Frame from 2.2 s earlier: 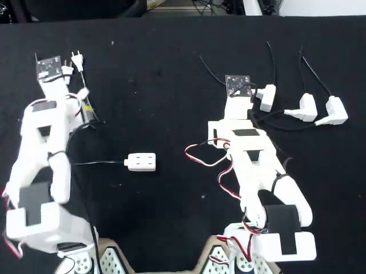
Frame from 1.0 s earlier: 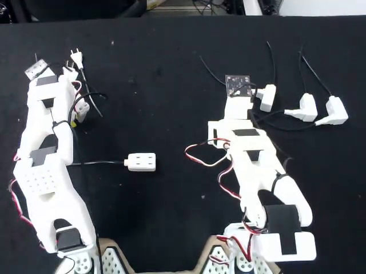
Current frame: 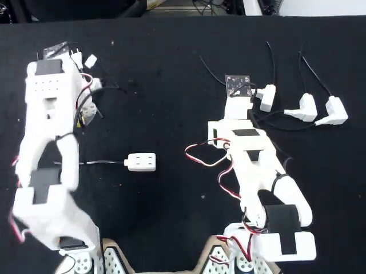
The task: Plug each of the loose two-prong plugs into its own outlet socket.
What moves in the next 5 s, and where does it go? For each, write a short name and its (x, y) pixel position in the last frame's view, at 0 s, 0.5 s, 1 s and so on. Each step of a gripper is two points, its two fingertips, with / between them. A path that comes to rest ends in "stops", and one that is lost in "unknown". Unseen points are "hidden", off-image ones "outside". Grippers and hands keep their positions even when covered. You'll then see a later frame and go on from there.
white two-prong plug: (91, 61) (121, 104) (138, 109) (173, 125) (182, 132) (178, 131) (178, 131) (178, 131) (179, 130) (180, 127) (181, 124)
left gripper: (77, 123)/(80, 123) (88, 141)/(91, 142) (128, 154)/(132, 155) (154, 177)/(158, 179) (146, 173)/(168, 189) (116, 151)/(138, 153) (111, 150)/(136, 151) (110, 155)/(132, 153) (109, 158)/(127, 156) (111, 160)/(121, 160) (112, 162)/(117, 163)
right gripper: (230, 126)/(242, 126) (230, 126)/(242, 126) (236, 124)/(248, 126) (241, 123)/(253, 126) (239, 124)/(252, 126) (225, 126)/(239, 126) (199, 132)/(215, 128) (193, 133)/(211, 129) (189, 134)/(205, 130) (188, 134)/(198, 131) (192, 134)/(197, 132)

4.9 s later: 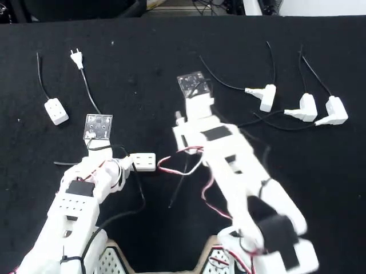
right gripper: (186, 134)/(192, 132) (216, 132)/(221, 130) (214, 137)/(218, 135) (215, 133)/(220, 131) (216, 129)/(221, 127) (219, 118)/(223, 116) (209, 121)/(213, 118) (200, 141)/(203, 137) (198, 163)/(201, 159) (196, 185)/(199, 181) (196, 190)/(199, 186)

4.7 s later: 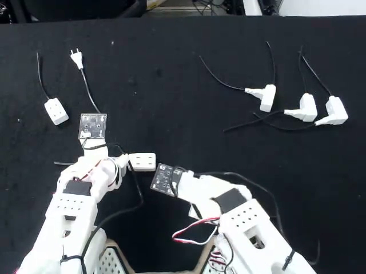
right gripper: (196, 194)/(198, 190) (197, 187)/(199, 183) (198, 180)/(201, 177) (199, 174)/(202, 170) (198, 180)/(202, 177) (198, 179)/(202, 175) (197, 174)/(201, 171) (197, 176)/(201, 173) (194, 182)/(197, 178) (193, 185)/(196, 181) (191, 183)/(194, 179)

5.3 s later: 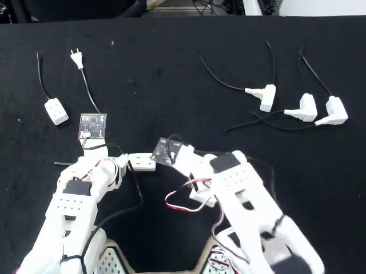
white two-prong plug: hidden (153, 152) (145, 158) (132, 169) (131, 172) (132, 174) (133, 175) (136, 180) (142, 184) (144, 180) (144, 180)
left gripper: (108, 162)/(113, 163) (94, 156)/(110, 155) (88, 147)/(109, 144) (87, 142)/(109, 138) (92, 143)/(114, 139) (97, 142)/(121, 140) (102, 141)/(128, 141) (105, 142)/(132, 143) (99, 143)/(126, 142) (76, 144)/(102, 135) (57, 145)/(81, 131)
right gripper: (190, 180)/(193, 176) (160, 161)/(164, 157) (147, 163)/(151, 159) (134, 174)/(138, 169) (133, 175)/(136, 171) (133, 176)/(137, 170) (133, 176)/(137, 170) (133, 171)/(138, 166) (140, 168)/(146, 161) (149, 176)/(156, 166) (148, 183)/(155, 170)

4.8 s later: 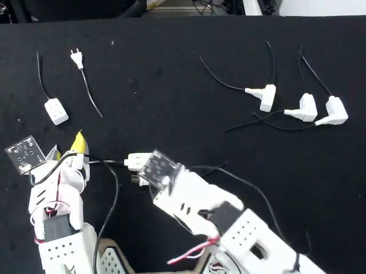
right gripper: (148, 182)/(155, 170) (148, 184)/(155, 171) (148, 186)/(155, 172) (148, 186)/(154, 171) (148, 186)/(154, 170) (149, 185)/(156, 171) (150, 184)/(157, 173) (151, 184)/(158, 174) (150, 184)/(155, 177) (151, 187)/(154, 181) (153, 190)/(156, 185)

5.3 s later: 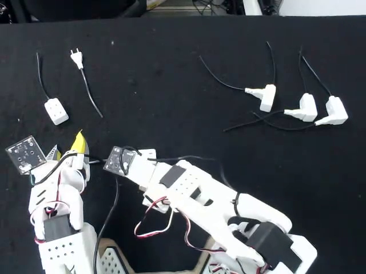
white two-prong plug: (148, 187) (148, 187) hidden hidden hidden hidden hidden (146, 179) (141, 170) (136, 164) (136, 164)
left gripper: (57, 145)/(81, 131) (57, 145)/(81, 131) (57, 145)/(81, 131) (57, 145)/(81, 131) (57, 145)/(81, 131) (57, 145)/(81, 131) (57, 145)/(81, 131) (57, 145)/(81, 131) (81, 145)/(106, 138) (107, 148)/(131, 153) (119, 152)/(139, 166)
right gripper: (153, 189)/(156, 184) (153, 188)/(156, 183) (152, 188)/(155, 183) (153, 188)/(155, 183) (154, 188)/(157, 183) (155, 186)/(159, 181) (155, 185)/(158, 180) (152, 183)/(156, 179) (147, 177)/(150, 172) (143, 172)/(147, 167) (143, 171)/(146, 167)

